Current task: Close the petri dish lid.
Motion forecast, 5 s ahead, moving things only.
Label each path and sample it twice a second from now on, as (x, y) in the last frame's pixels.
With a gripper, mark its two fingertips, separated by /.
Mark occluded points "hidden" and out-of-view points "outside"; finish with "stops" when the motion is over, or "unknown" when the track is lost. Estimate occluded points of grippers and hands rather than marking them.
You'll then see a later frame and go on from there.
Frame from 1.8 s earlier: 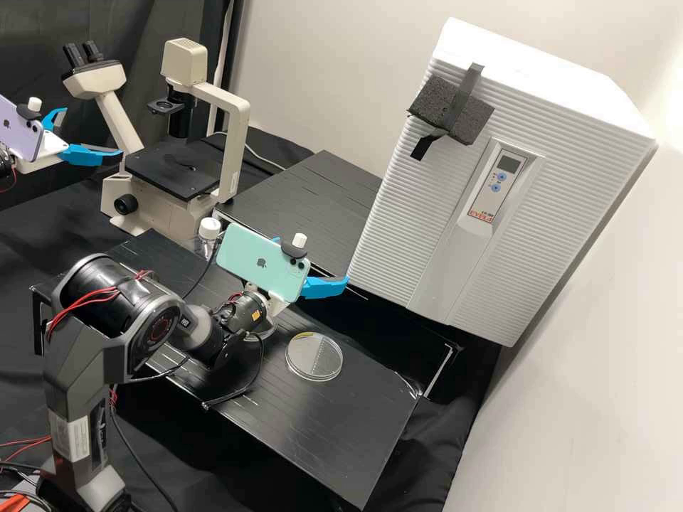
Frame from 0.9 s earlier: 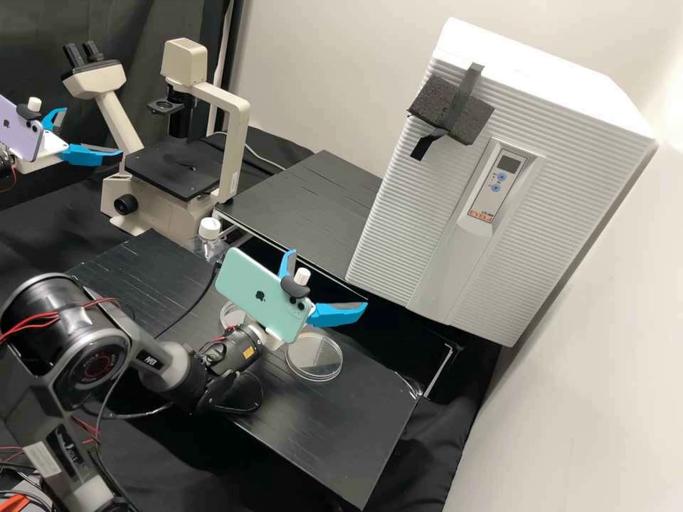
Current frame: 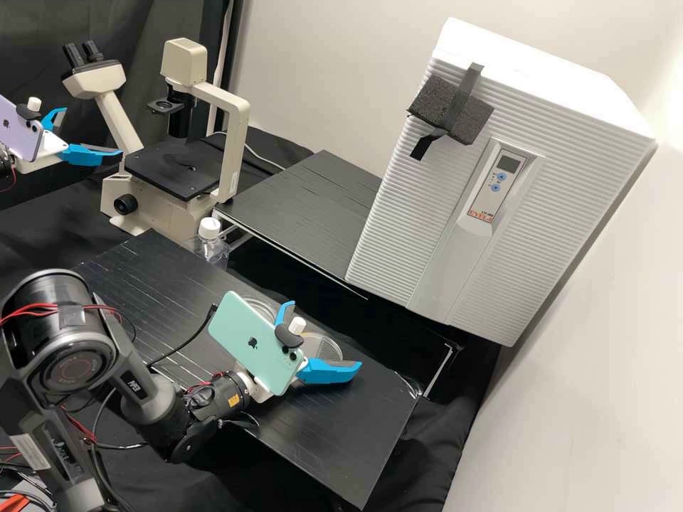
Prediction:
robot's right gripper: (354, 365)/(294, 309) (354, 370)/(294, 313) (358, 378)/(299, 321) (357, 376)/(297, 320) (357, 377)/(297, 321) (356, 376)/(294, 322) (348, 363)/(306, 328) (350, 361)/(307, 329) (351, 361)/(309, 329) (351, 362)/(309, 329) (359, 372)/(296, 324)

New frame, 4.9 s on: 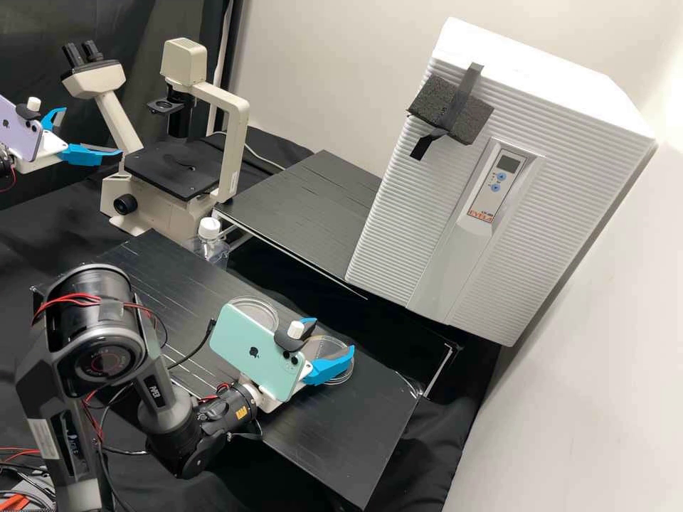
clear petri dish lid: (326, 361) (330, 363) (334, 365) (338, 368) (340, 369) stops
robot's right gripper: (359, 373)/(296, 324) (360, 377)/(298, 325) (361, 384)/(300, 329) (362, 390)/(304, 328) (370, 411)/(316, 341) (367, 412)/(313, 346) (370, 408)/(316, 343) (363, 387)/(326, 347) stops

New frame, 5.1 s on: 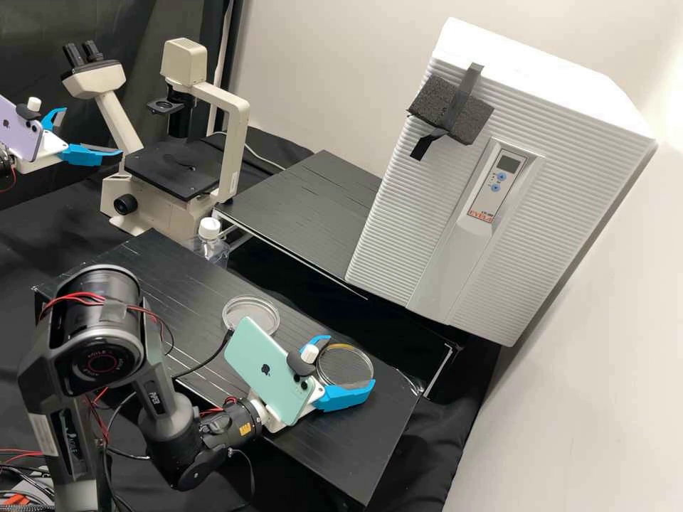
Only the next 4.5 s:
clear petri dish lid: (345, 369) (314, 330) (281, 298) (254, 293) (247, 305) (249, 309) (251, 313) (253, 314) stops
robot's right gripper: (364, 386)/(326, 346) (343, 367)/(302, 324) (298, 299)/(245, 274) (282, 299)/(228, 282) (275, 304)/(219, 291) (275, 309)/(220, 295) (280, 315)/(226, 299) (285, 318)/(231, 300) (299, 327)/(220, 299) (308, 323)/(230, 283)

